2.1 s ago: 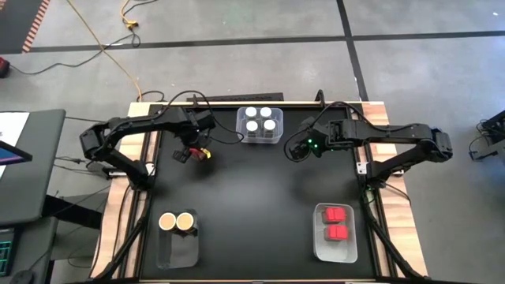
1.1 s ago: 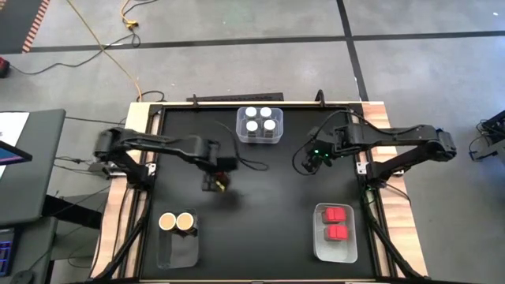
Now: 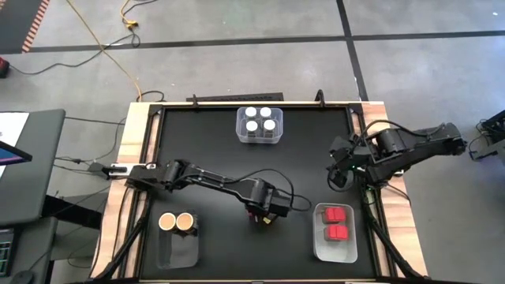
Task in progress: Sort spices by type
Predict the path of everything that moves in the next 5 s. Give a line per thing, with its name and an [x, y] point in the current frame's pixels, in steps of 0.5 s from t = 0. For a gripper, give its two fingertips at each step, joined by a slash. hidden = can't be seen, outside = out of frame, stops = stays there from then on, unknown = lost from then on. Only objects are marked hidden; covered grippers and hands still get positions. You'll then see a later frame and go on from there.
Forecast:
robot's left gripper: [253, 204]/[256, 216] [254, 202]/[256, 217] [252, 201]/[255, 218] [243, 190]/[247, 209] [242, 189]/[243, 208] [218, 188]/[217, 206] [212, 191]/[209, 208] stops
robot's right gripper: [327, 169]/[334, 156] [326, 169]/[333, 157] [324, 169]/[330, 157] [296, 181]/[298, 165] [271, 199]/[271, 183] [251, 208]/[253, 192] [250, 215]/[253, 200] [251, 215]/[254, 198] [256, 214]/[258, 193] [254, 215]/[255, 195] [258, 217]/[259, 198]

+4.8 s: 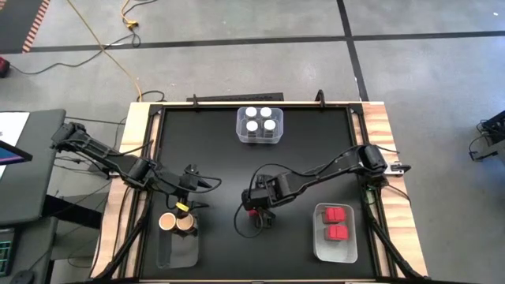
red-lidded spice tin: [255, 215] [255, 215] [257, 211] [273, 212] [301, 226] [329, 240] [339, 247] stops
robot's right gripper: [255, 216]/[256, 196] [257, 216]/[257, 200] [256, 215]/[256, 202] [273, 207]/[274, 194] [324, 226]/[325, 211] [345, 244]/[346, 229] [344, 255]/[344, 240] [340, 258]/[340, 243] stops

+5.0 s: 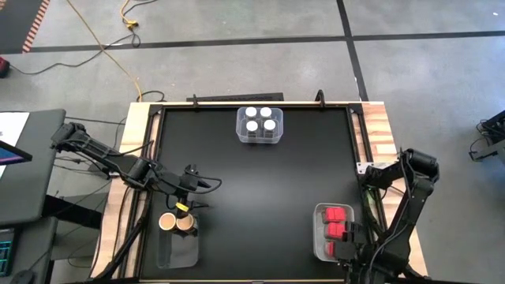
robot's left gripper: [211, 189]/[209, 206] [211, 189]/[209, 206] [211, 189]/[209, 206] [211, 189]/[209, 206] [211, 189]/[209, 206] [211, 189]/[209, 206] [211, 189]/[208, 206] [211, 189]/[208, 206] [211, 189]/[208, 206] [204, 188]/[198, 206] [197, 182]/[190, 199]
robot's right gripper: [337, 256]/[338, 241] [344, 257]/[344, 242] [344, 254]/[344, 239] [340, 256]/[339, 242] [339, 256]/[339, 241] [339, 254]/[338, 240] [340, 255]/[339, 238] [342, 253]/[342, 235] [333, 242]/[333, 224] [287, 211]/[293, 194] [260, 196]/[263, 180]

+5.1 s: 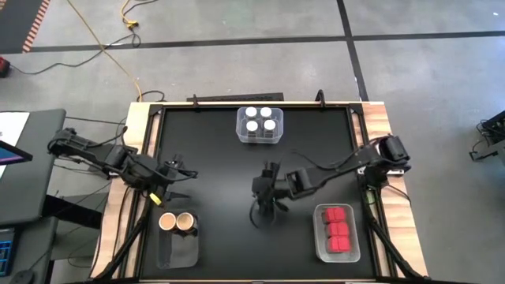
robot's left gripper: [197, 180]/[191, 197] [208, 178]/[202, 195] [207, 164]/[204, 180] [202, 162]/[201, 178] stops
robot's right gripper: [254, 196]/[257, 180] [259, 174]/[260, 160] [283, 168]/[284, 154] [287, 169]/[288, 156] [287, 168]/[288, 155] [290, 173]/[291, 159] [291, 182]/[291, 168] [292, 186]/[293, 173] [301, 184]/[301, 171] [311, 184]/[309, 171] [317, 175]/[315, 161]

